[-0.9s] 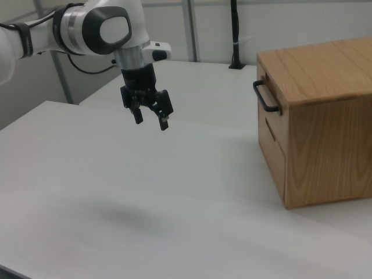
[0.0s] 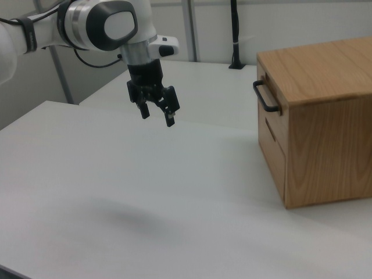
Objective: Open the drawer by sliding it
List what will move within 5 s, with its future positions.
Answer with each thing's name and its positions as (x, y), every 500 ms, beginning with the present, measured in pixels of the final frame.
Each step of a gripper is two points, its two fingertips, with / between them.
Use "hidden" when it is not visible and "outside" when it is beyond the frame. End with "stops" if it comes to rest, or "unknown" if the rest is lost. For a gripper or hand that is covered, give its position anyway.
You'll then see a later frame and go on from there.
wooden drawer with black handle: (317, 102) (317, 102) (317, 102) (317, 102) (317, 102) (317, 102) (317, 102) (316, 102) (309, 103) (292, 105) (265, 108)
gripper: (171, 125)/(148, 118) (176, 129)/(150, 125) (193, 95)/(164, 101) (235, 72)/(209, 88) (274, 84)/(251, 101) (274, 87)/(253, 104) (270, 90)/(251, 106) (265, 95)/(257, 102) (263, 95)/(258, 100) (244, 98)/(239, 102) (196, 104)/(192, 107)

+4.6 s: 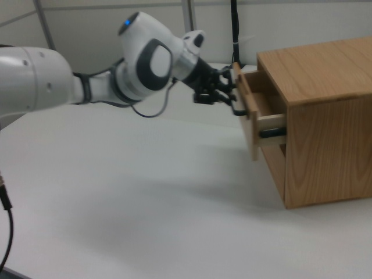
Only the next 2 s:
wooden drawer with black handle: (288, 105) (259, 108) (229, 111) (223, 113) (224, 113)
gripper: (237, 99)/(232, 103) (184, 105)/(180, 108) (166, 106)/(162, 109) (160, 96)/(144, 103) (127, 104)/(104, 100)

